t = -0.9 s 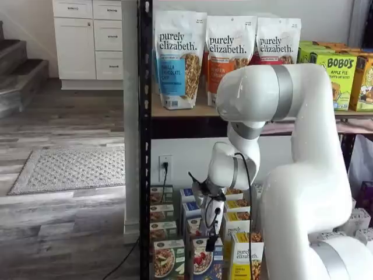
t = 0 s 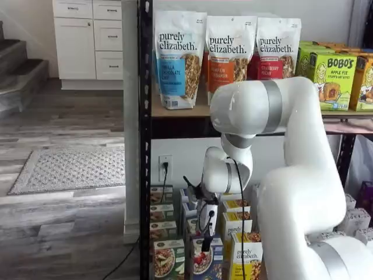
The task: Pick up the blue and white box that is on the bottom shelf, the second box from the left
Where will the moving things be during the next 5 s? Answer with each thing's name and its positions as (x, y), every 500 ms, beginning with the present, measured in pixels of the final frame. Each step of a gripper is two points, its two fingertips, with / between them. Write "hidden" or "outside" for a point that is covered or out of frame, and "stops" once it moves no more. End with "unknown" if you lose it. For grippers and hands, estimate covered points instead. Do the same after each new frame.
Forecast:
robot gripper: (205, 251)/(204, 241) (206, 253)/(205, 243) (207, 256)/(206, 245) (209, 259)/(208, 248) (209, 259)/(208, 249) (209, 259)/(208, 250) (209, 259)/(208, 252) (208, 260)/(208, 255) (209, 261)/(208, 256) (209, 263)/(209, 257) (210, 265)/(210, 259)

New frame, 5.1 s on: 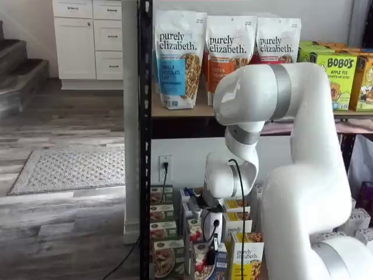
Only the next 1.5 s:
blue and white box: (209, 268) (210, 266) (210, 261) (212, 257)
robot gripper: (210, 265)/(210, 259) (211, 262)/(210, 257) (211, 258)/(210, 252) (214, 252)/(213, 247)

